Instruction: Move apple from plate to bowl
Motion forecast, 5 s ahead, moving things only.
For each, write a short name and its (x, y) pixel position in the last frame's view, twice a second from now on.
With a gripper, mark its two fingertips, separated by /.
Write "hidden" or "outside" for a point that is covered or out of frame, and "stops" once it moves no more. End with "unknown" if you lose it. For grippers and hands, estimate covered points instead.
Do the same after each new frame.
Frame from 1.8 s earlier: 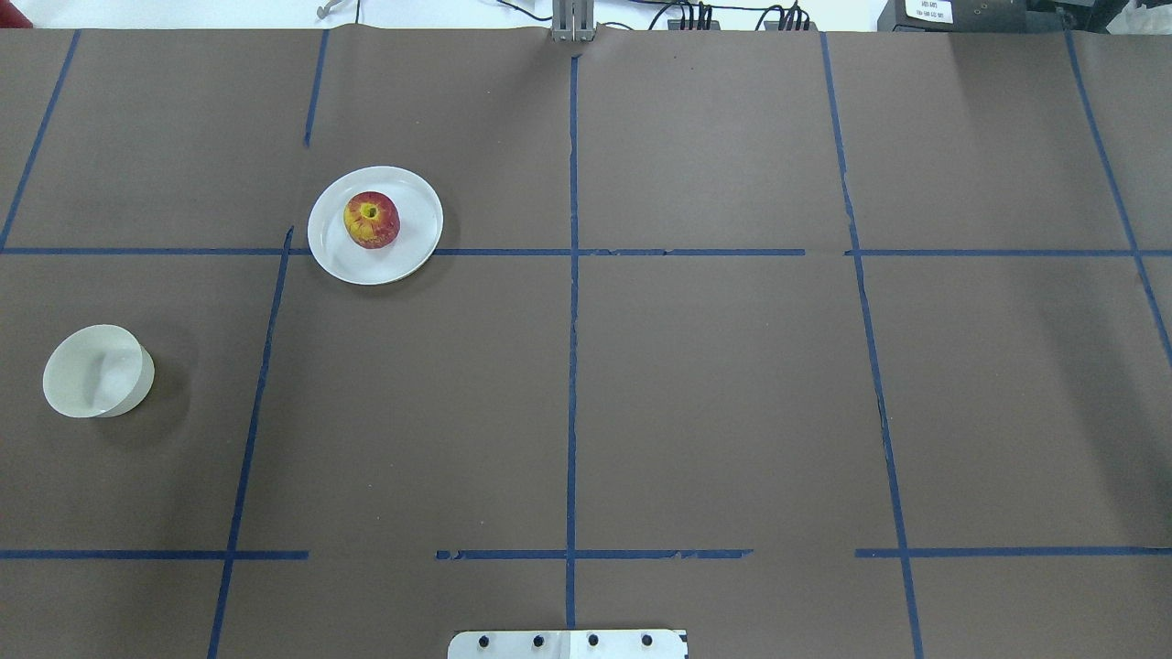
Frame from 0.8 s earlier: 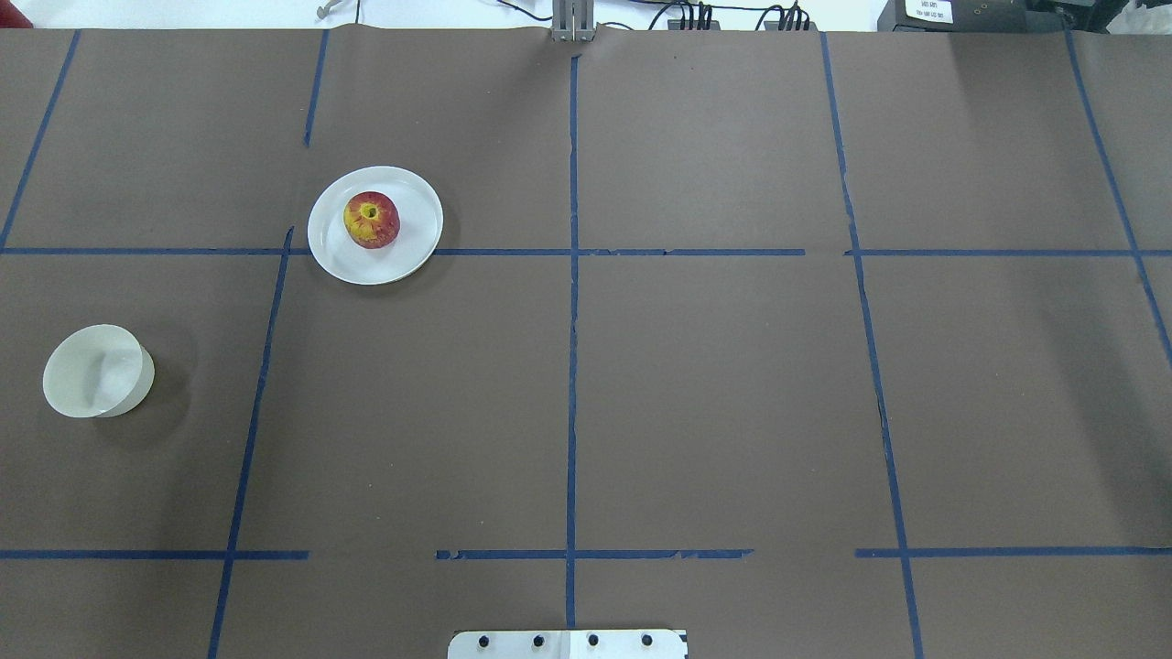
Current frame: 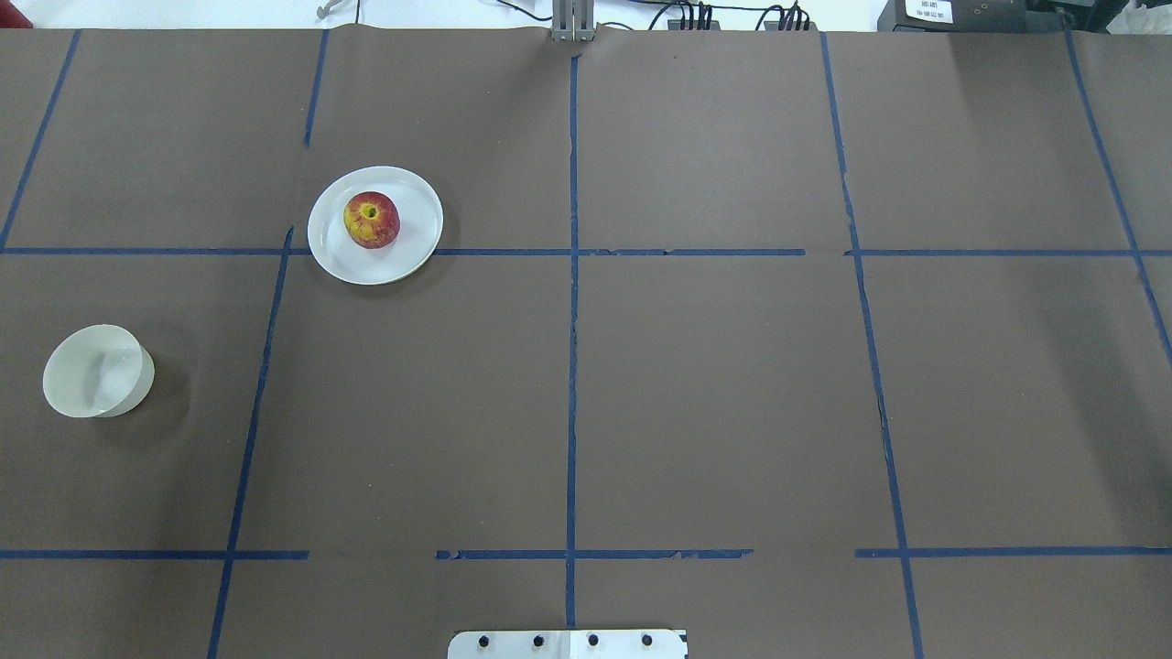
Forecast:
red-yellow apple: (372, 220) (372, 220) (372, 220) (372, 220) (372, 220) (372, 220) (372, 220) (372, 220) (372, 220) (372, 220) (341, 220)
robot's left gripper: outside outside outside/(21, 213) (191, 226)/(262, 219) (274, 269)/(344, 262) (307, 249)/(375, 243) (325, 228)/(390, 223) (330, 221)/(394, 217) (336, 216)/(399, 213) (337, 222)/(399, 219) (348, 220)/(395, 217)

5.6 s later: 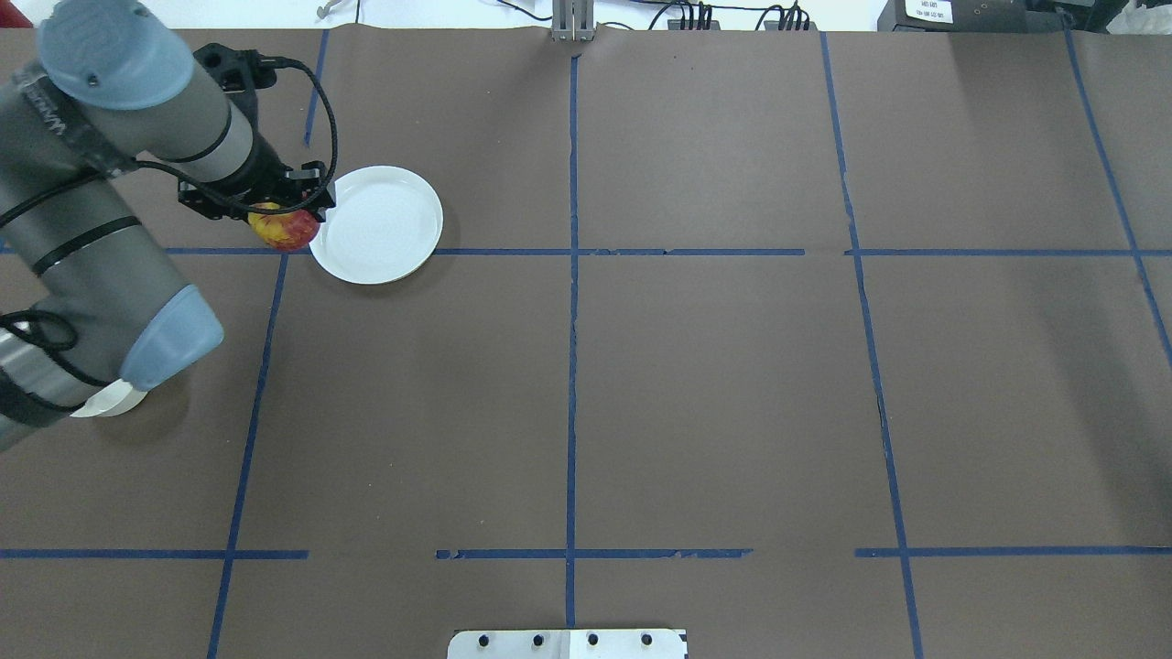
red-yellow apple: (284, 220) (147, 280) (116, 308) (96, 332) (85, 347) (89, 348) (99, 358) stops
robot's left gripper: (262, 219)/(319, 215) (132, 272)/(193, 272) (52, 334)/(109, 336) (53, 347)/(109, 348) (69, 341)/(124, 342) (66, 344)/(122, 344) (63, 351)/(134, 350) outside/(11, 278) outside outside outside

